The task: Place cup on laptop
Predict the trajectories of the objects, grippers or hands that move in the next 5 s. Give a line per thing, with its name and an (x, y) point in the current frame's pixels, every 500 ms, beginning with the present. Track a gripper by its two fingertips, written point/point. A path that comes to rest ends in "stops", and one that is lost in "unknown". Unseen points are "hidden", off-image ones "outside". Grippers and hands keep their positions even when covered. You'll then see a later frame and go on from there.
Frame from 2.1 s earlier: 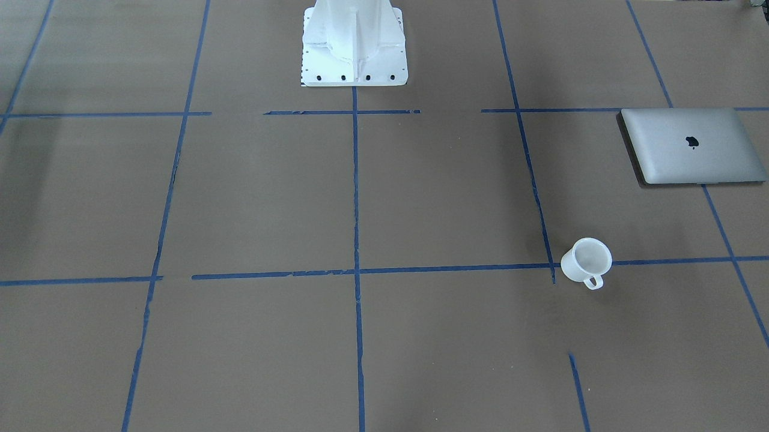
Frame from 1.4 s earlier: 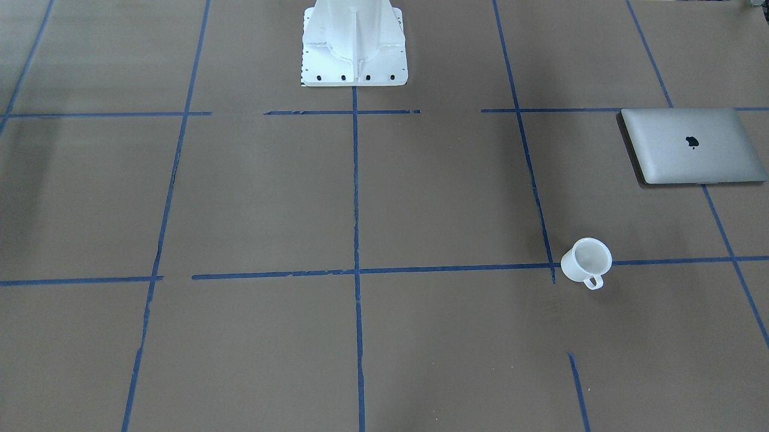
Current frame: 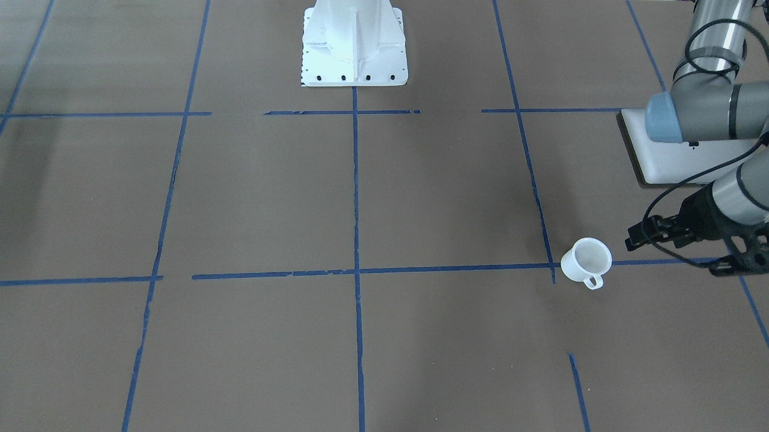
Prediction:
white cup: (586, 262) (586, 262) (586, 262) (596, 252) (609, 238) (622, 224) (654, 183) (687, 139) (699, 126) (699, 132) (699, 137)
black robot gripper: (627, 247)/(642, 242) (605, 266)/(622, 260) (583, 284)/(602, 277) (590, 278)/(607, 272) (609, 263)/(619, 258) (627, 248)/(632, 245) (657, 205)/(663, 202) (688, 160)/(694, 157) (699, 146)/(707, 144) (699, 152)/(708, 150) (698, 157)/(709, 156)

